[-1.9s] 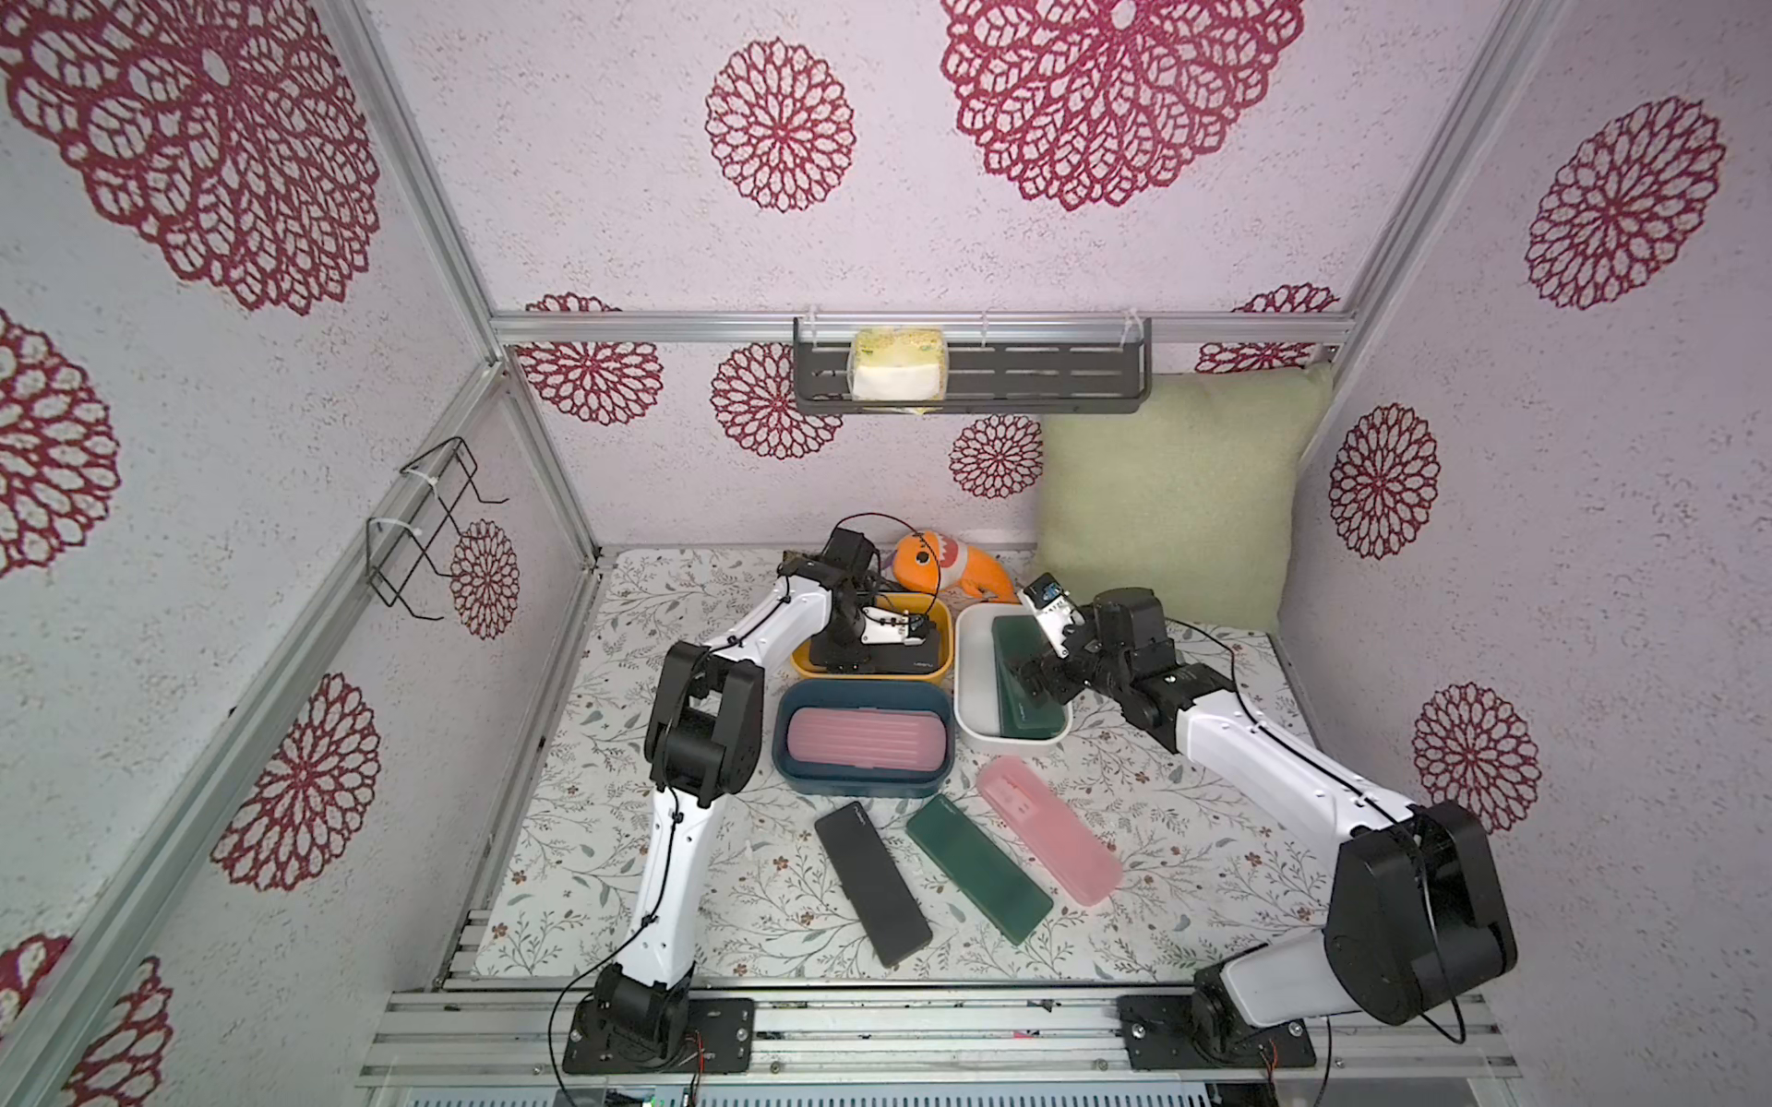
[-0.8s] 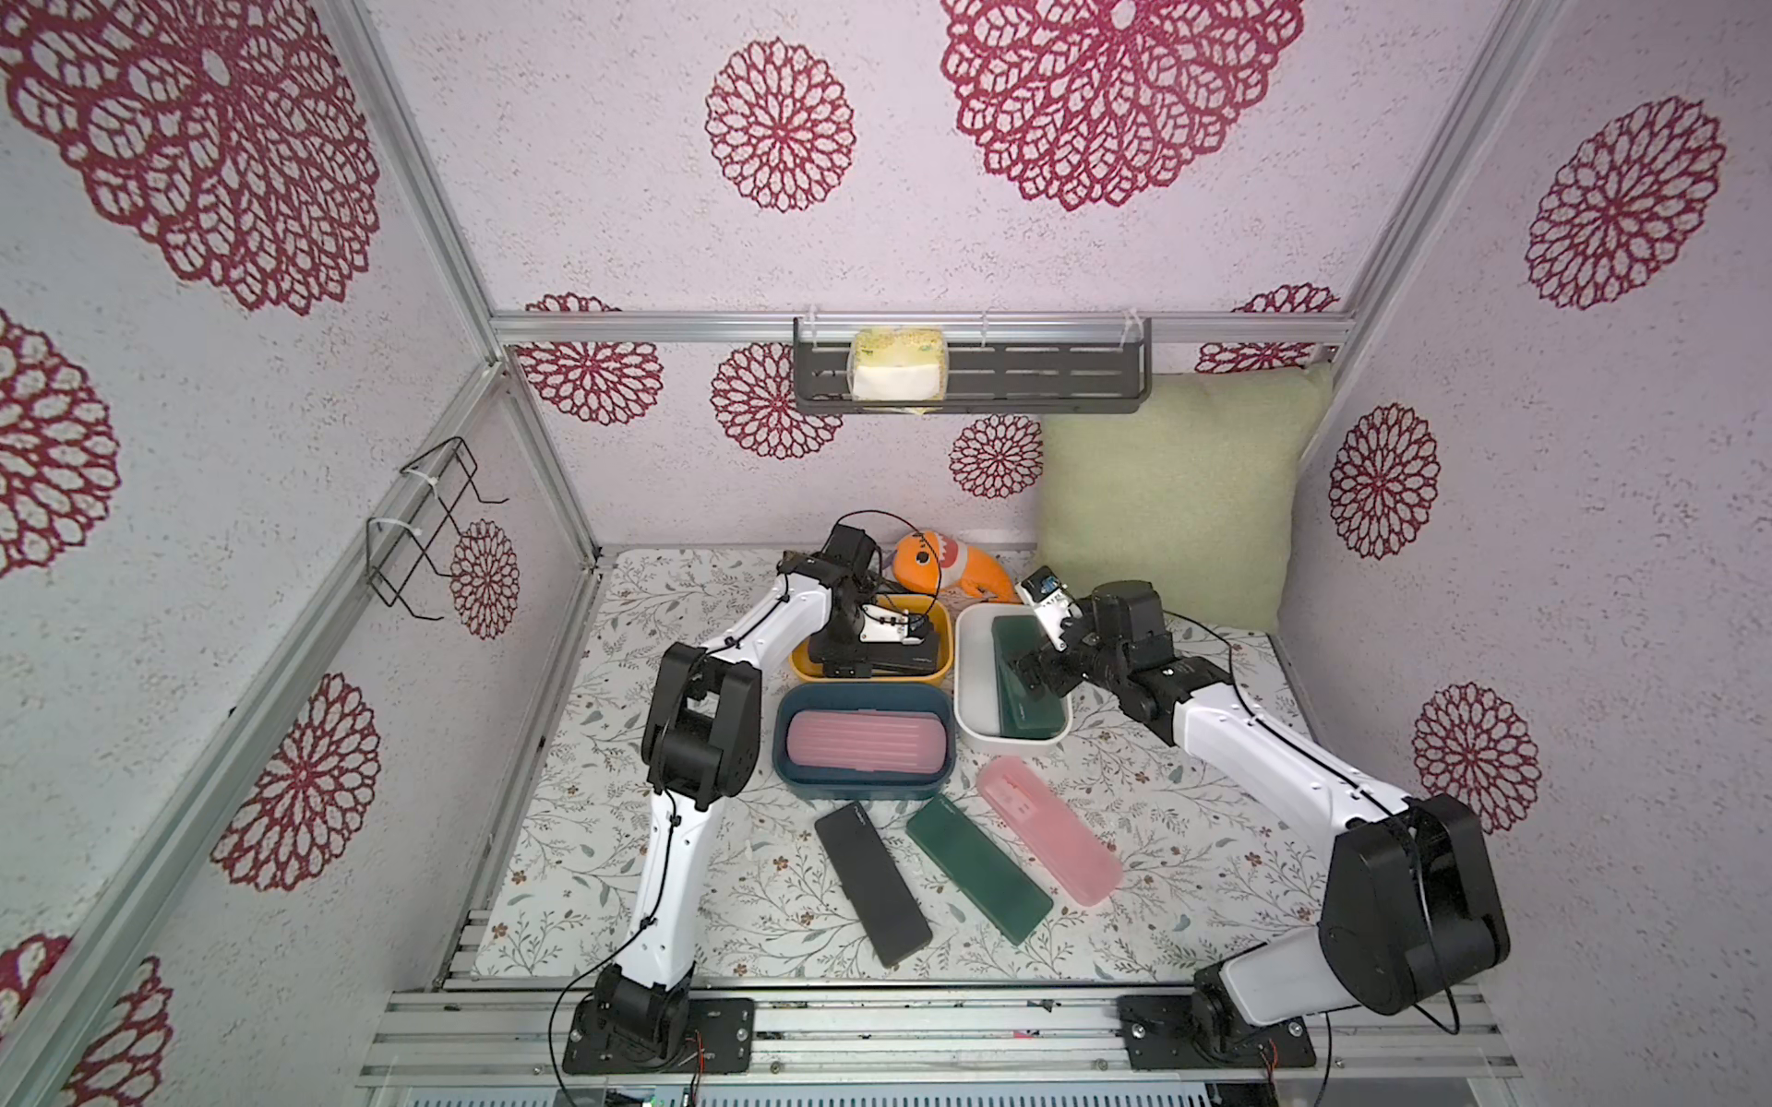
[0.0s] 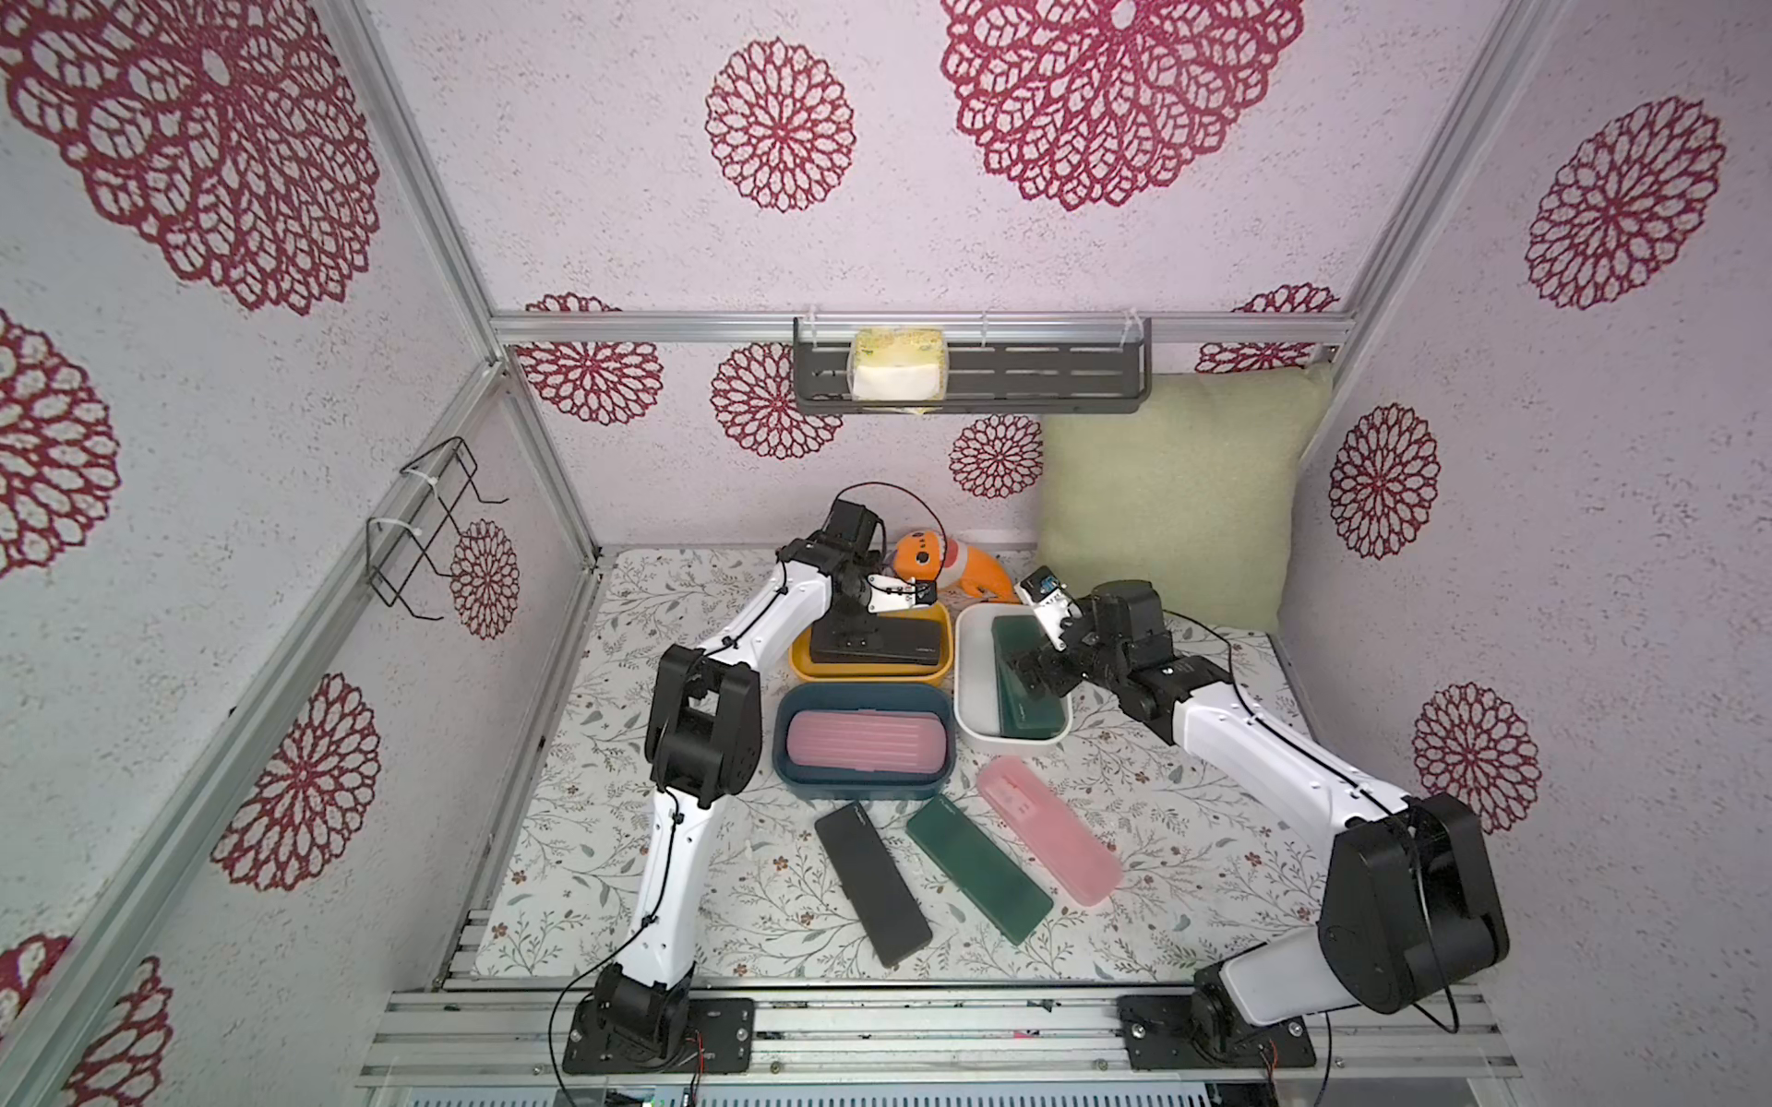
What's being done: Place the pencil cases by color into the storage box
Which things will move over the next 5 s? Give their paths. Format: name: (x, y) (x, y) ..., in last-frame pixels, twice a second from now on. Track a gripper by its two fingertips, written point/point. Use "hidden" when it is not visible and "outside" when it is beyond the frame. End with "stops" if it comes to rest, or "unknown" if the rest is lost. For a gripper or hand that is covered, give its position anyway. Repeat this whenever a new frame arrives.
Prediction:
pink pencil case: (1047, 827) (1047, 827) (1047, 827) (1047, 827) (1047, 827) (1047, 827) (1047, 827) (1045, 831) (1046, 832) (1047, 808) (1036, 761)
robot's left gripper: (874, 580)/(875, 639) (857, 539)/(881, 600) (807, 509)/(874, 547) (787, 555)/(859, 578) (778, 576)/(851, 595) (771, 586)/(844, 601) (762, 591)/(836, 605) (750, 591)/(827, 602) (743, 595)/(820, 602) (737, 594)/(815, 600) (716, 591)/(797, 594)
robot's right gripper: (1006, 656)/(1059, 615) (1017, 678)/(1069, 636) (1018, 726)/(1070, 680) (1018, 800)/(1069, 756) (1021, 826)/(1069, 780) (1016, 836)/(1062, 790) (1013, 843)/(1057, 795) (1010, 845)/(1050, 801) (1012, 841)/(1047, 803) (1024, 823)/(1058, 781) (1004, 764)/(1038, 717)

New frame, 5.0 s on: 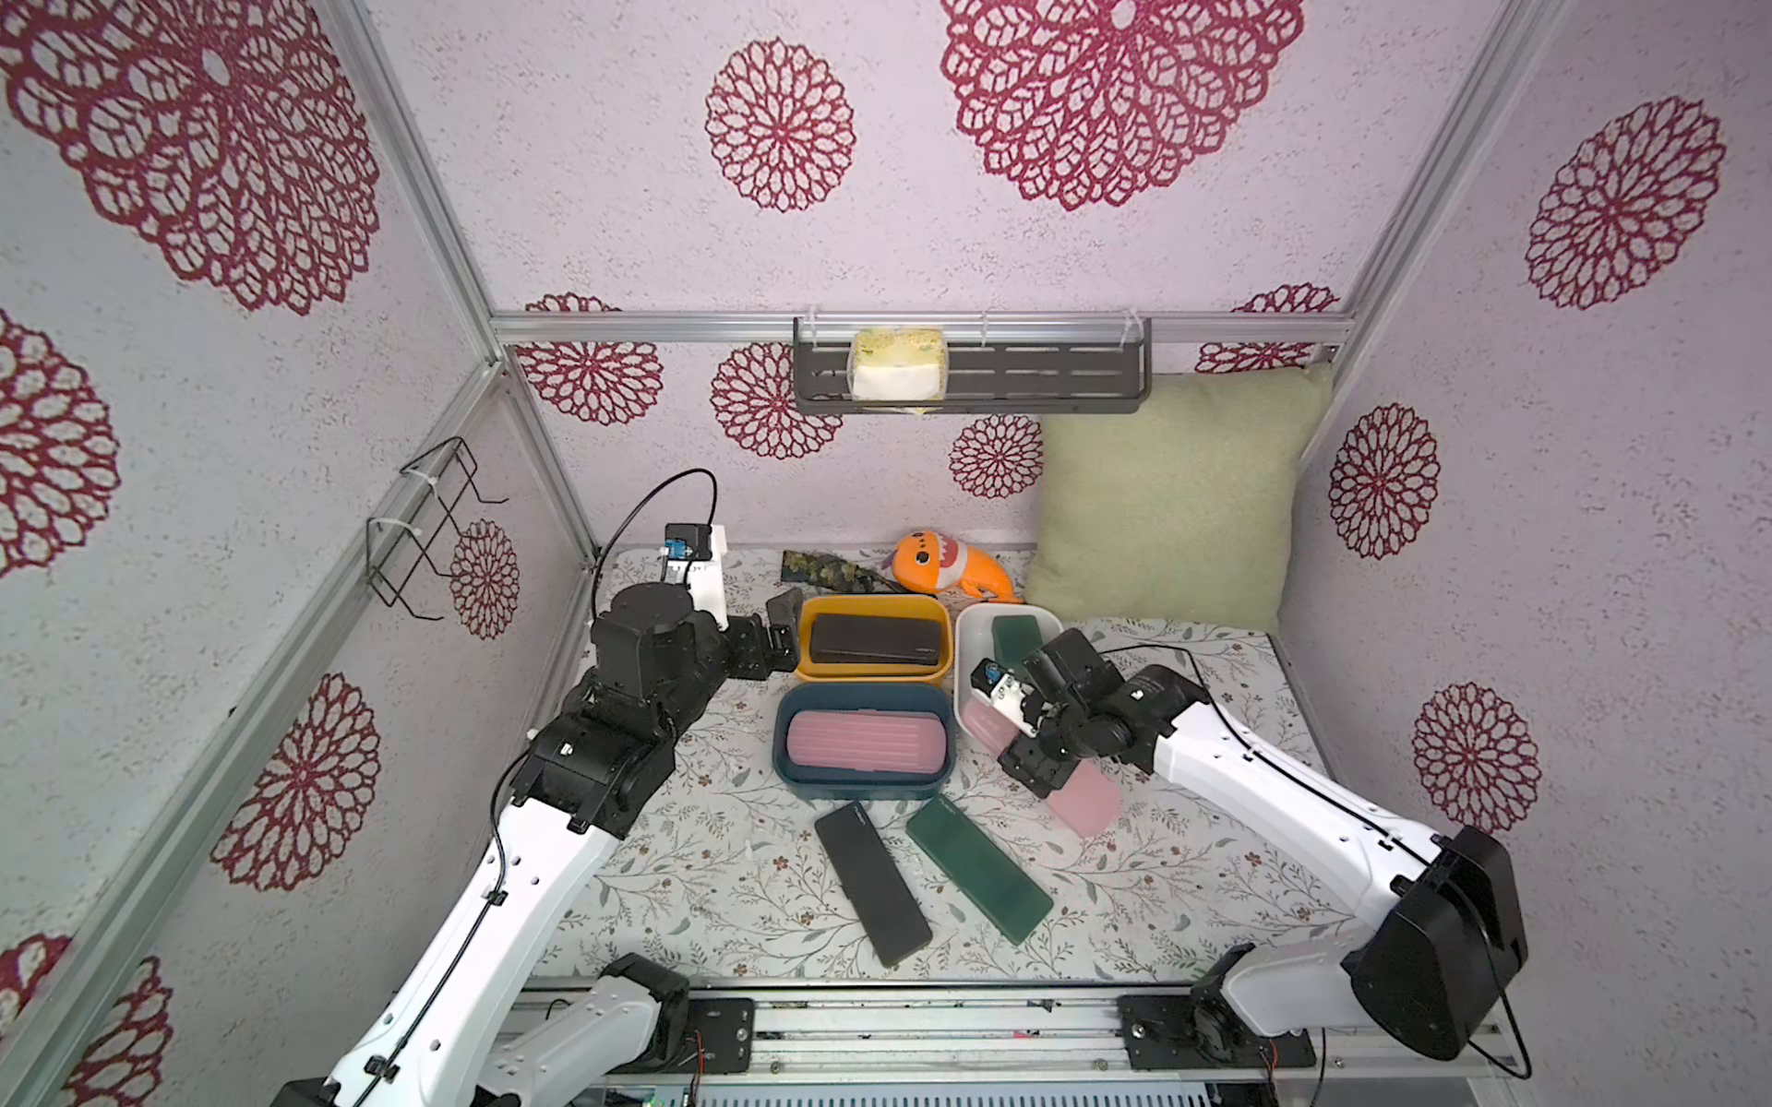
pink pencil case: (1041, 764) (958, 714) (890, 714) (876, 730) stops
robot's left gripper: (718, 592)/(799, 595) (695, 589)/(778, 587) (679, 591)/(763, 583) (666, 602)/(750, 588) (670, 608)/(753, 591) (672, 610)/(754, 593) (676, 615)/(757, 599) (708, 620)/(786, 608) (724, 654)/(799, 636) (760, 736)/(834, 709) (811, 832)/(883, 803)
robot's right gripper: (1008, 771)/(1042, 724) (935, 727)/(955, 674) (879, 733)/(882, 677) (860, 756)/(856, 704) (859, 762)/(855, 710) (858, 766)/(854, 714) (851, 768)/(848, 705) (844, 754)/(842, 687) (894, 714)/(917, 645) (965, 663)/(1018, 614) (975, 666)/(1031, 621)

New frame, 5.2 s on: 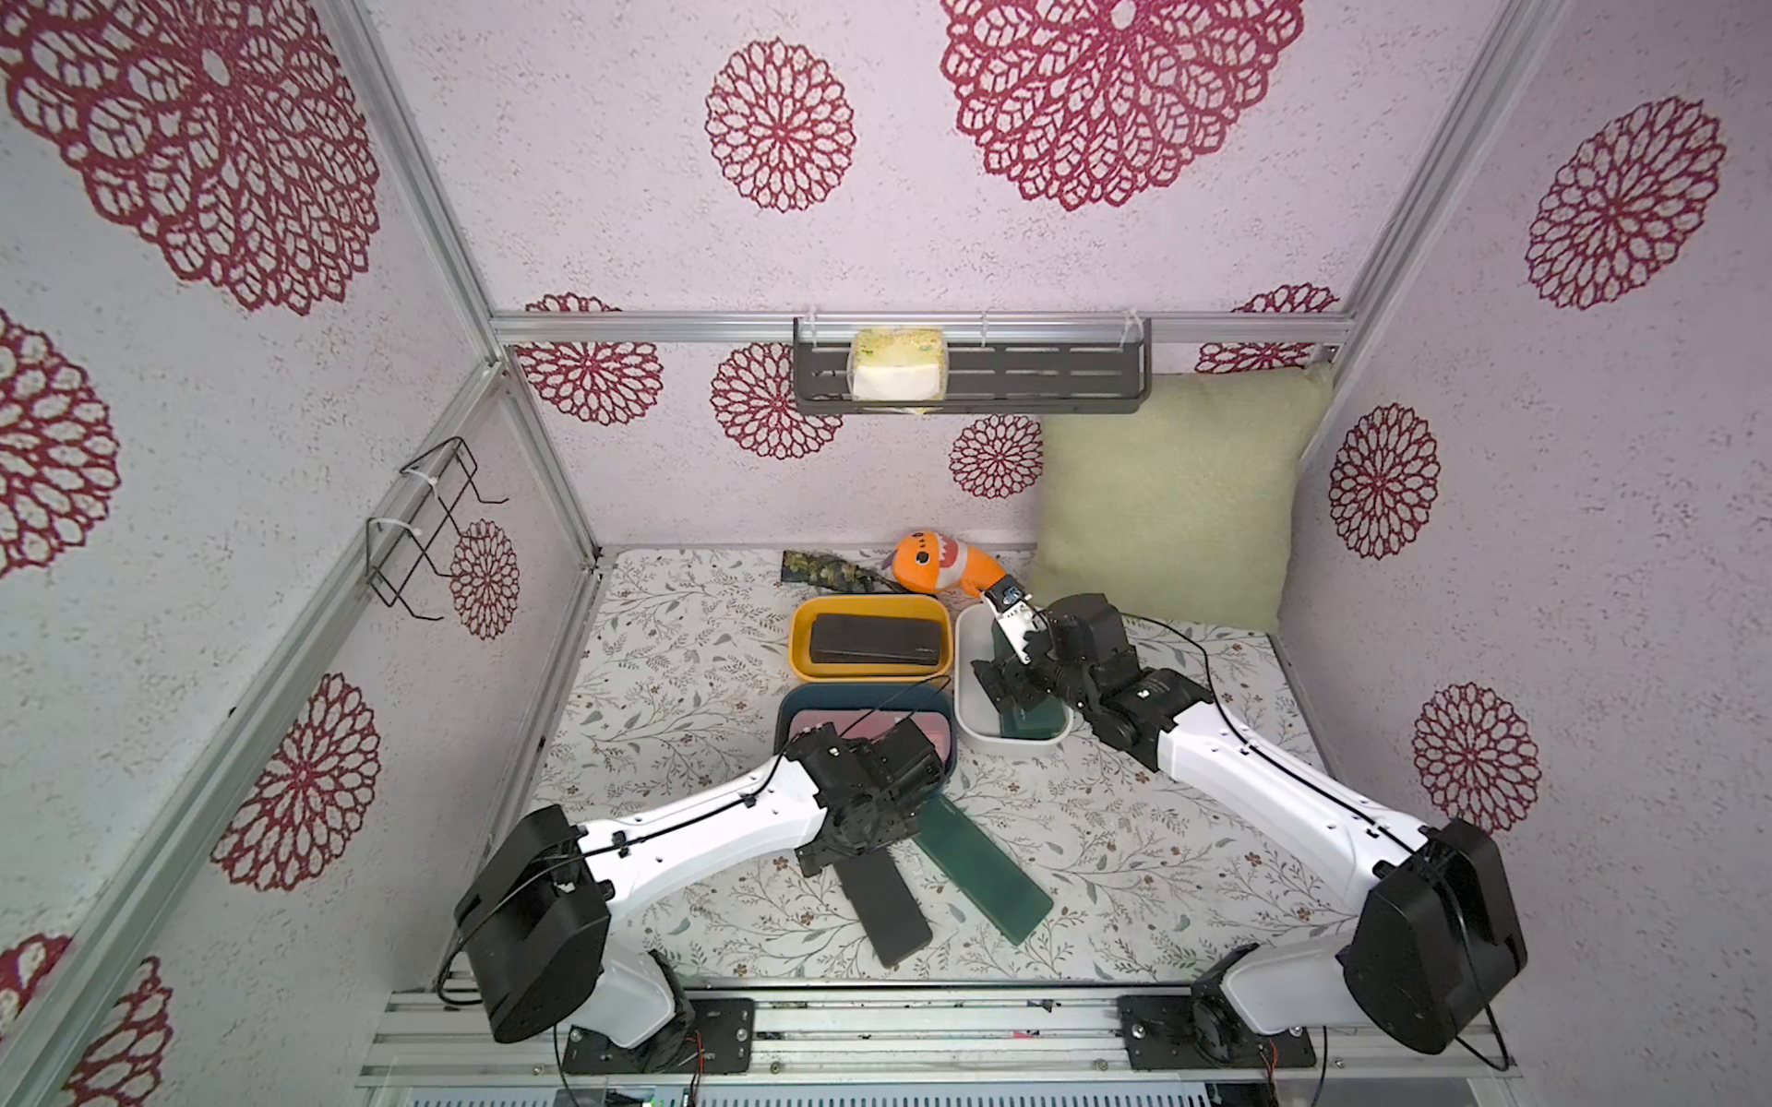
black pencil case: (872, 883) (872, 883) (872, 883) (872, 883) (872, 887) (874, 897) (884, 890) (891, 824) (906, 748) (893, 665) (877, 642)
robot's left gripper: (823, 852)/(895, 823) (835, 870)/(903, 838) (829, 888)/(895, 856) (834, 894)/(897, 863) (842, 890)/(892, 865) (835, 905)/(888, 883) (848, 884)/(907, 867) (853, 814)/(914, 805) (882, 742)/(938, 742) (865, 651)/(919, 652) (870, 596)/(919, 611)
robot's right gripper: (976, 664)/(1034, 620) (978, 665)/(1036, 621) (979, 670)/(1036, 625) (978, 671)/(1035, 626) (977, 671)/(1034, 627) (975, 672)/(1033, 628) (972, 669)/(1030, 626) (986, 652)/(1051, 615) (1025, 629)/(1096, 605) (1044, 627)/(1117, 606) (1064, 622)/(1138, 605)

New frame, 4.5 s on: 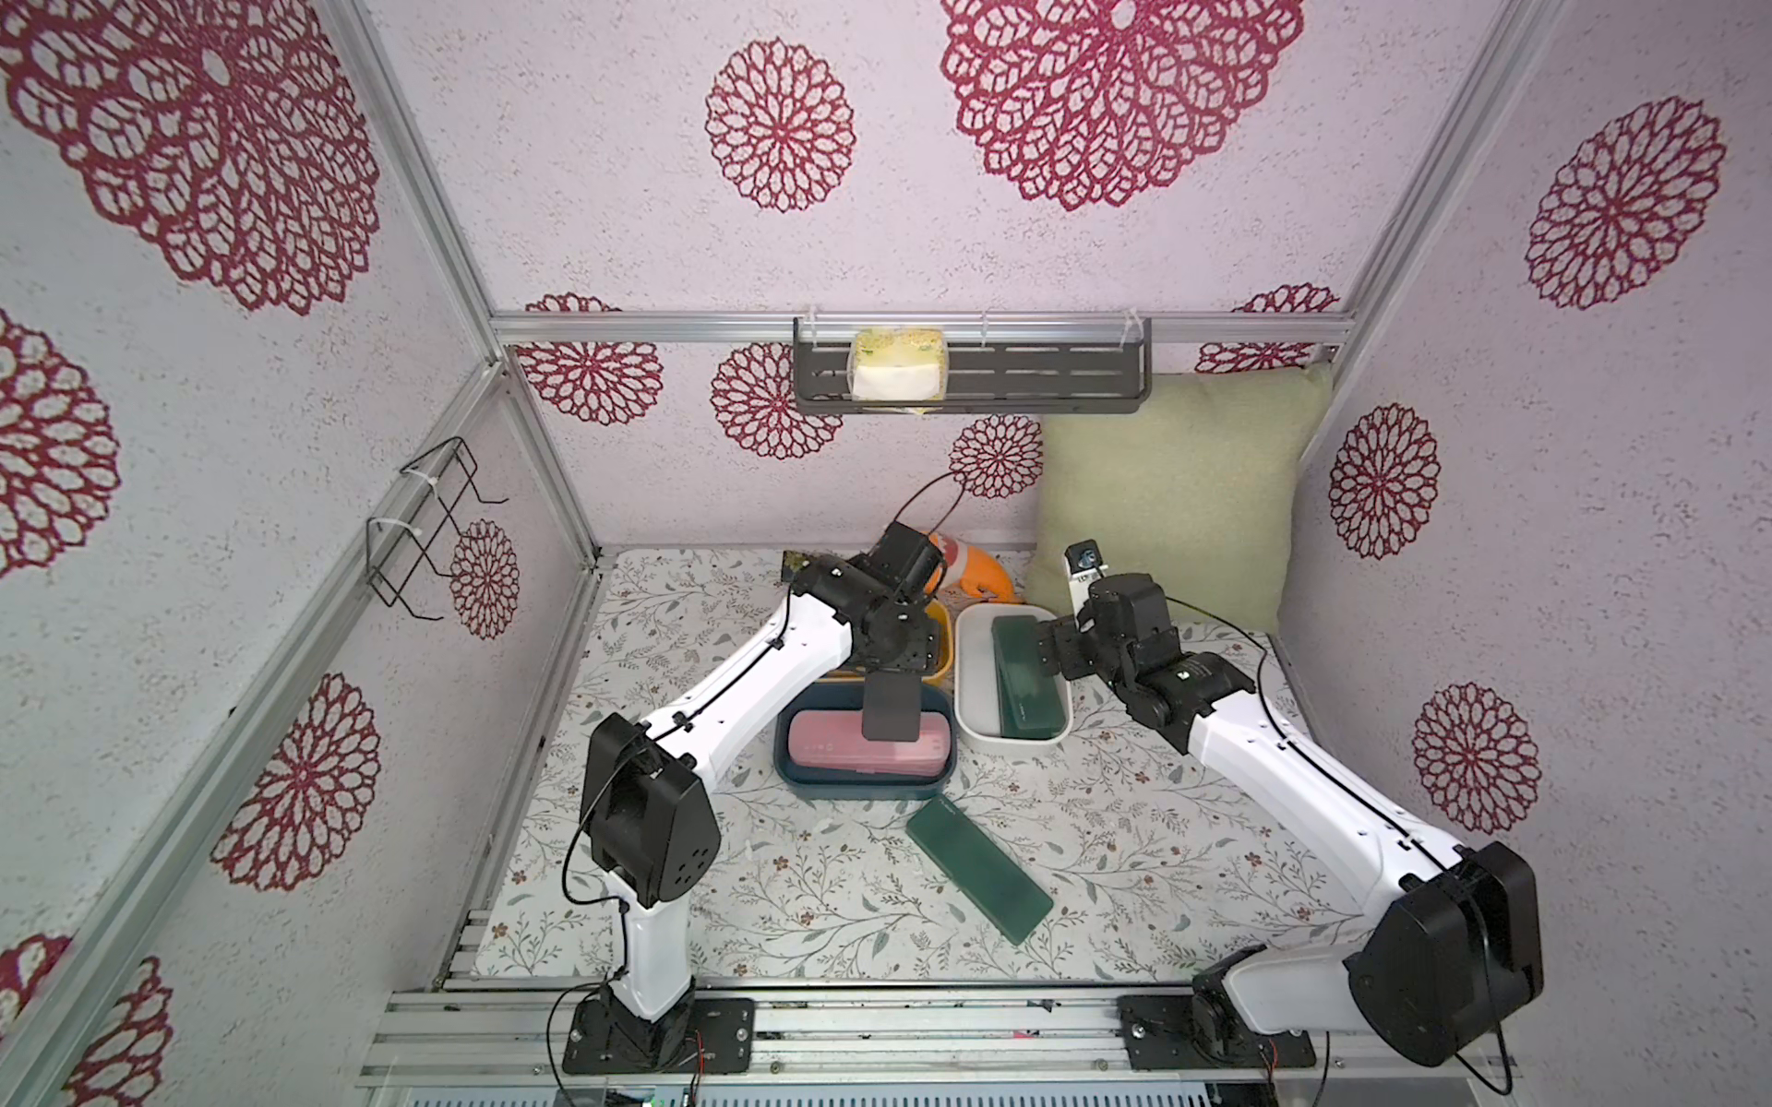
black pencil case: (894, 667) (878, 644) (859, 629) (853, 638) (861, 647) stops
robot's left gripper: (869, 655)/(923, 657) (871, 599)/(921, 611) (852, 594)/(877, 638) (862, 602)/(868, 649) (865, 619)/(867, 665) (868, 627)/(867, 672) (869, 627)/(867, 673) (869, 616)/(868, 675) (878, 616)/(877, 676) (886, 609)/(884, 671) (880, 562)/(893, 629)
robot's right gripper: (1042, 627)/(1115, 606) (1063, 622)/(1137, 605) (1070, 620)/(1145, 604) (1080, 619)/(1154, 605) (1081, 622)/(1157, 607) (1081, 622)/(1157, 607) (1081, 622)/(1156, 607) (1084, 621)/(1158, 607) (1085, 621)/(1160, 608) (1086, 619)/(1161, 605) (1067, 634)/(1138, 614)

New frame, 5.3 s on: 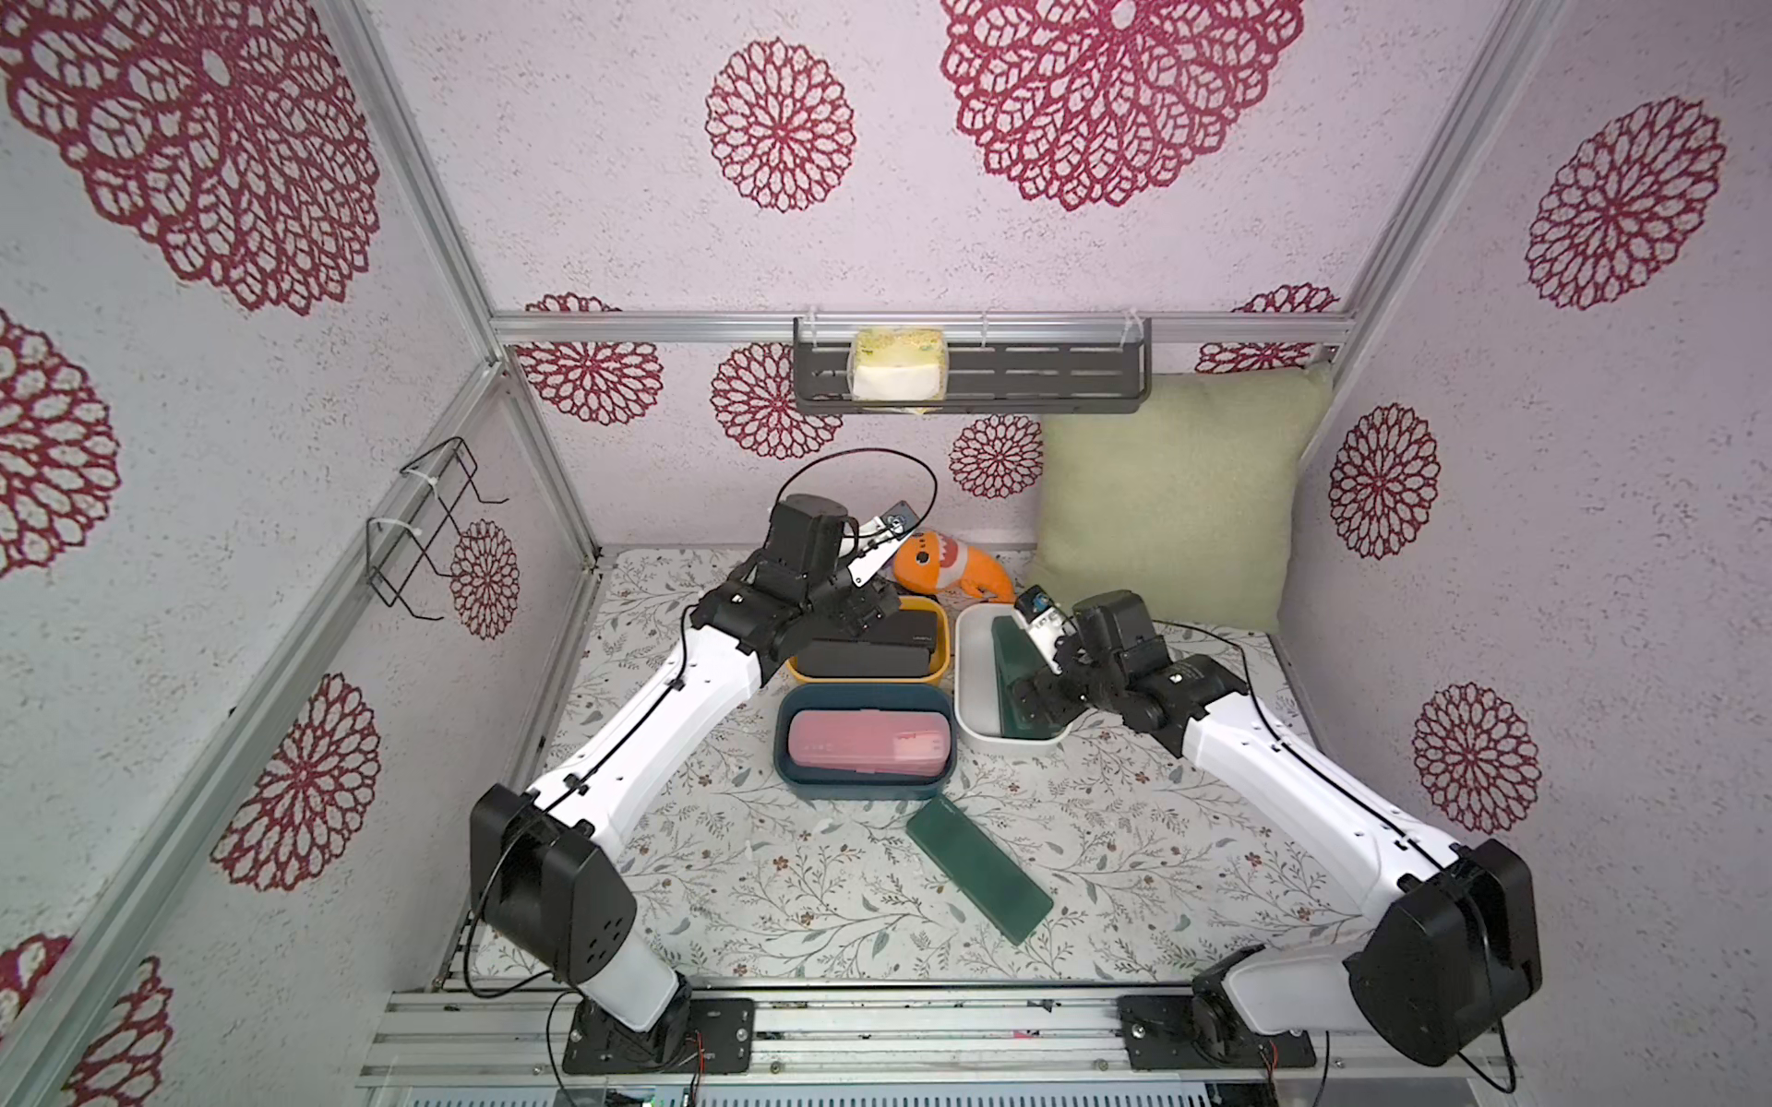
green pencil case: (977, 869) (977, 869) (977, 869) (977, 869) (977, 871) (977, 872) (957, 867) (958, 740) (989, 692) (989, 650) (994, 666)
robot's left gripper: (837, 527)/(886, 586) (774, 587)/(848, 605) (701, 599)/(780, 591) (683, 601)/(764, 591) (690, 602)/(769, 593) (695, 602)/(773, 594) (688, 598)/(767, 588) (686, 602)/(766, 592) (676, 553)/(757, 542) (689, 511)/(769, 508) (712, 525)/(785, 524)
robot's right gripper: (1010, 691)/(1067, 649) (975, 785)/(1017, 729) (969, 880)/(1005, 819) (962, 904)/(1001, 845) (964, 910)/(1000, 854) (968, 903)/(997, 859) (952, 902)/(976, 852) (937, 770)/(978, 735) (967, 706)/(1013, 685) (970, 651)/(1019, 638) (980, 673)/(1028, 662)

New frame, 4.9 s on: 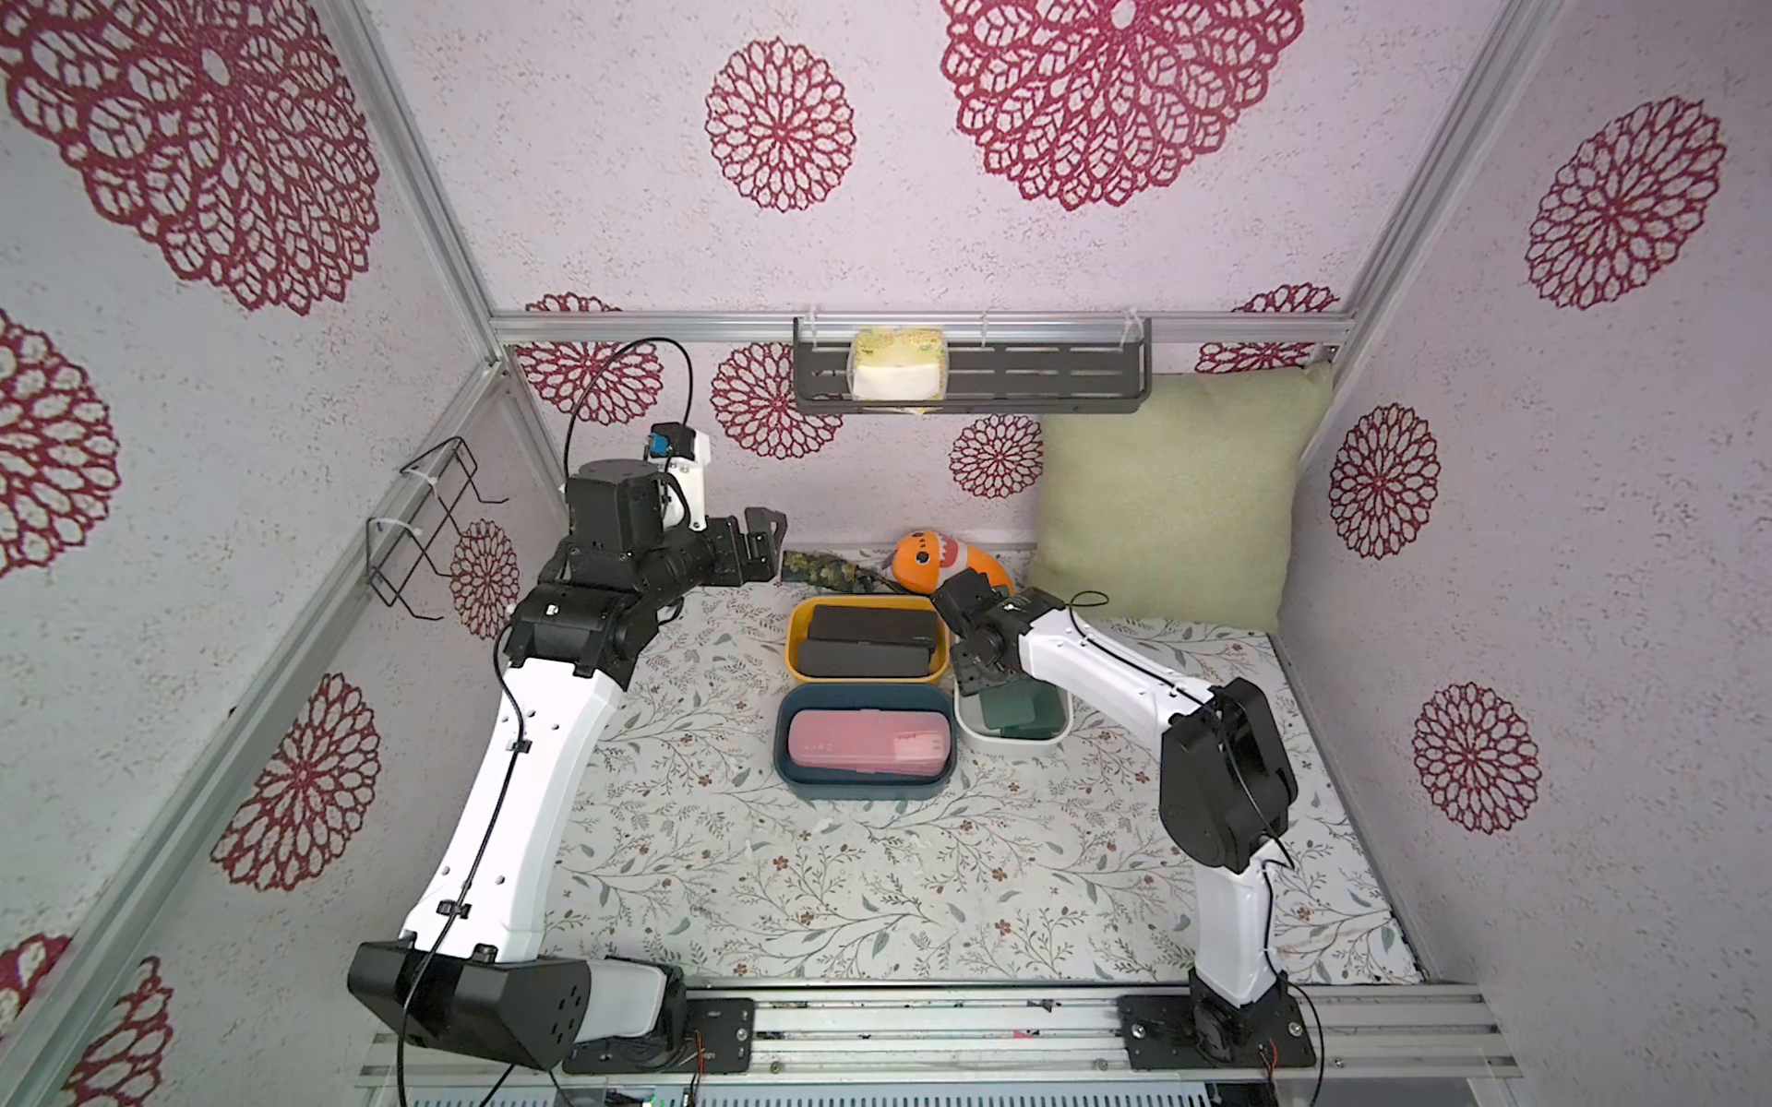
robot's left gripper: (709, 522)/(783, 521) (714, 526)/(786, 526) (717, 526)/(789, 526) (718, 525)/(789, 525) (723, 524)/(793, 524) (719, 522)/(789, 521) (675, 541)/(754, 536) (567, 683)/(646, 654) (605, 724)/(674, 703) (601, 687)/(669, 667) (602, 687)/(671, 668)
robot's right gripper: (977, 673)/(1025, 661) (977, 682)/(1024, 671) (977, 686)/(1023, 676) (973, 686)/(1022, 675) (969, 686)/(1026, 674) (966, 670)/(1024, 658) (992, 650)/(1052, 638) (1139, 688)/(1214, 690) (1131, 708)/(1202, 707) (1125, 690)/(1196, 690) (1126, 694)/(1197, 694)

